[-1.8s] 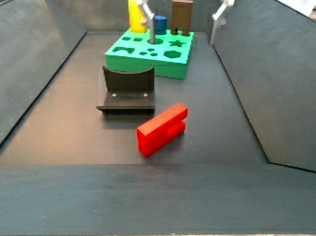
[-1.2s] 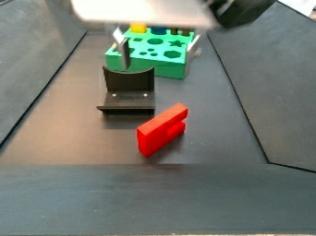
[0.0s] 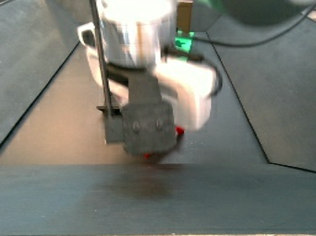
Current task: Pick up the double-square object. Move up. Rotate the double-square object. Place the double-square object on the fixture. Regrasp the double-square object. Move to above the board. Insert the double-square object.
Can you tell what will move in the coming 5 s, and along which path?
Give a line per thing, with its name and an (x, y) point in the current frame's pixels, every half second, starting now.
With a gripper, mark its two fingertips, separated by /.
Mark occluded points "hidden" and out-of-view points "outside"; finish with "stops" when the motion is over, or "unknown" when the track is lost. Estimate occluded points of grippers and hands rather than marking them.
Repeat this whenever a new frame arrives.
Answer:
red double-square block: (162, 130) hidden hidden hidden (162, 102) (181, 85) (201, 69) (217, 56) (221, 59) (225, 61) (224, 64)
gripper: (131, 122)/(165, 141) (140, 132)/(156, 141) (141, 132)/(157, 141) (138, 125)/(153, 133) (141, 104)/(158, 113) (167, 71)/(185, 77) (195, 59)/(213, 65) (197, 58)/(211, 66) (199, 58)/(208, 66) (203, 57)/(204, 66) (206, 58)/(201, 66)

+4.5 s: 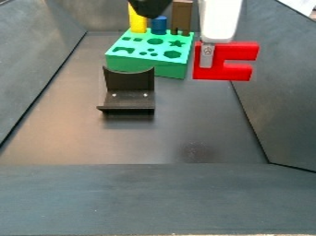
red double-square block: (225, 61) (224, 64) (223, 67) (219, 68) (213, 70) (209, 84) (205, 102) (202, 111) (200, 114) stops
gripper: (203, 57)/(204, 66) (206, 58)/(201, 66) (209, 59)/(198, 65) (211, 60)/(195, 64) (213, 61)/(194, 62) (212, 69)/(193, 69) (207, 92)/(190, 92) (204, 104)/(187, 104) (204, 104)/(187, 104) (213, 102)/(176, 103) (219, 82)/(178, 83)

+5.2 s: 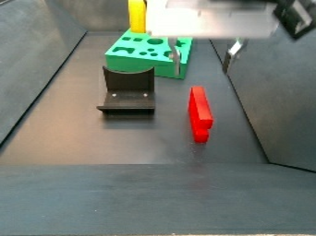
gripper: (221, 72)/(180, 73) (221, 67)/(183, 73) (216, 64)/(187, 77) (210, 62)/(194, 80) (203, 60)/(202, 81) (196, 60)/(210, 81) (190, 61)/(217, 80) (185, 63)/(222, 78) (182, 66)/(224, 74) (181, 69)/(224, 71) (181, 79)/(222, 80)

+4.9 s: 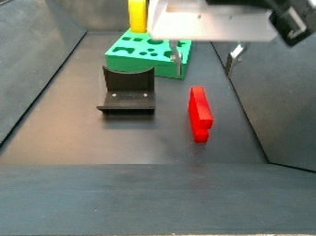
red double-square block: (200, 114) (200, 114) (200, 114) (201, 108) (204, 93) (209, 70) (218, 34) (200, 9) (180, 1) (162, 0) (142, 14)
gripper: (181, 76)/(223, 76) (179, 95)/(218, 96) (178, 110)/(213, 111) (186, 109)/(202, 110) (188, 94)/(206, 95) (191, 75)/(210, 76) (195, 49)/(216, 50) (181, 22)/(202, 24) (164, 11)/(185, 13) (150, 8)/(170, 10) (135, 22)/(154, 24)

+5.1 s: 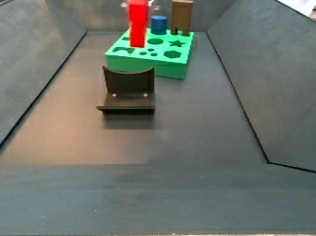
red double-square block: (138, 18) (122, 24) (124, 27) (126, 47) (127, 66) (126, 80) stops
gripper: (129, 24)/(149, 26) (115, 23)/(135, 25) (117, 21)/(136, 22) (119, 39)/(137, 39) (120, 71)/(136, 70) (120, 72)/(135, 72) (109, 70)/(144, 69) (103, 44)/(142, 44) (100, 15)/(142, 14) (104, 7)/(144, 4) (104, 10)/(145, 6)

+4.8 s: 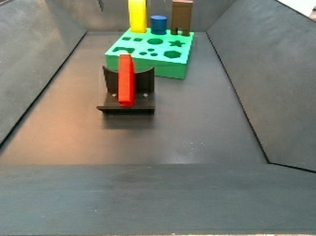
red double-square block: (126, 80) (126, 80) (126, 80) (126, 80) (126, 80) (126, 80) (126, 80) (126, 80) (127, 78) (128, 72) (129, 63)
gripper: (104, 8)/(144, 5) (103, 11)/(145, 7) (104, 10)/(147, 7) (104, 8)/(148, 6) (103, 6)/(148, 4) (106, 17)/(149, 14) (110, 48)/(150, 45) (112, 71)/(149, 69) (112, 77)/(148, 75) (123, 76)/(139, 75) (120, 58)/(138, 56)

